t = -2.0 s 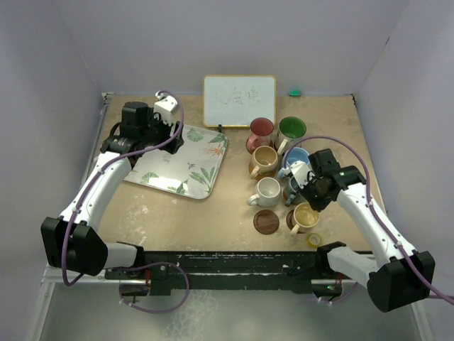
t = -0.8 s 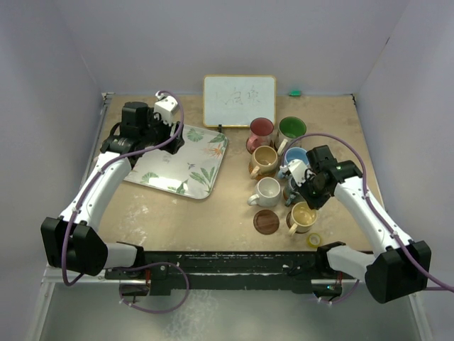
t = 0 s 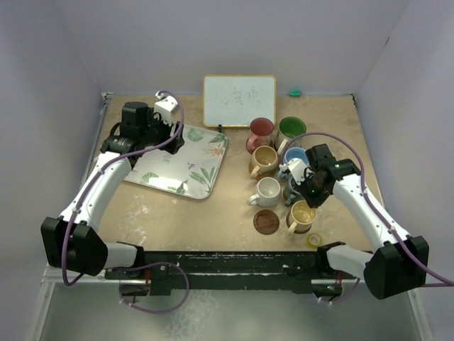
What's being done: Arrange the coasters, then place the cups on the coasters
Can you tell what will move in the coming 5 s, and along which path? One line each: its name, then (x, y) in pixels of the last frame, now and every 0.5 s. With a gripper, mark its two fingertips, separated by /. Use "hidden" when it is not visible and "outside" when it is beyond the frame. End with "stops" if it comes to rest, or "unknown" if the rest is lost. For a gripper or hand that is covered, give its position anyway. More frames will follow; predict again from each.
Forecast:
light pink mug: hidden hidden hidden (114, 154) (114, 154) (116, 154) (118, 156) (124, 158) (138, 155) (168, 158) (202, 172)
robot's left gripper: (168, 133)/(184, 142) (168, 134)/(183, 144) (155, 138)/(173, 147) (96, 129)/(117, 133) (96, 137)/(113, 143) (108, 144)/(117, 150) (118, 144)/(122, 148) (120, 149)/(121, 150) (135, 146)/(136, 148) (160, 144)/(161, 146) (204, 158)/(205, 160)
robot's right gripper: (310, 205)/(310, 204) (310, 205)/(312, 203) (307, 196)/(317, 185) (296, 189)/(308, 178) (289, 188)/(300, 177) (289, 188)/(299, 178) (289, 189)/(299, 179) (289, 189)/(299, 179) (288, 189)/(299, 178) (287, 185)/(306, 169) (305, 168)/(331, 158)

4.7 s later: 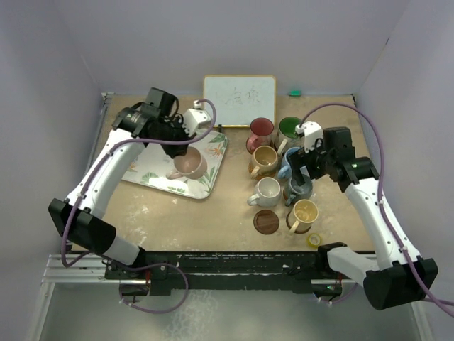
light pink mug: (189, 163) (216, 181) (243, 199) (266, 214) (269, 218) stops
robot's left gripper: (186, 152)/(187, 154) (223, 167)/(224, 169) (253, 188)/(254, 190) (260, 203)/(261, 204) (264, 209)/(265, 211) (263, 209)/(264, 210) (261, 207)/(263, 208) (261, 207)/(263, 209) (262, 209)/(263, 210) (263, 208)/(266, 210) (262, 203)/(267, 208)
robot's right gripper: (293, 175)/(316, 161) (313, 167)/(340, 160) stops

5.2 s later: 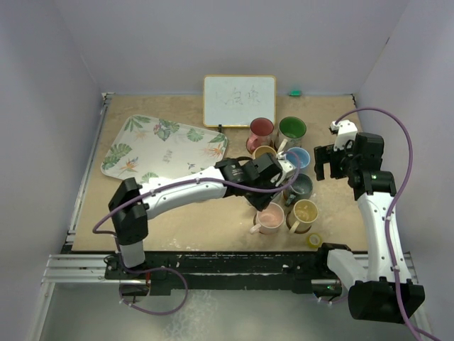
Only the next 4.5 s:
robot's left gripper: (260, 199)/(266, 207) (234, 158)/(247, 169) (164, 121)/(189, 132) (105, 123)/(136, 123) (97, 133)/(130, 131) (99, 136)/(132, 136) (102, 141)/(134, 142) (99, 142)/(132, 142) stops
robot's right gripper: (316, 167)/(343, 161) (315, 163)/(341, 154) (309, 152)/(333, 141) (311, 142)/(337, 132) (310, 160)/(336, 152) (315, 162)/(343, 153) (318, 164)/(348, 155) stops

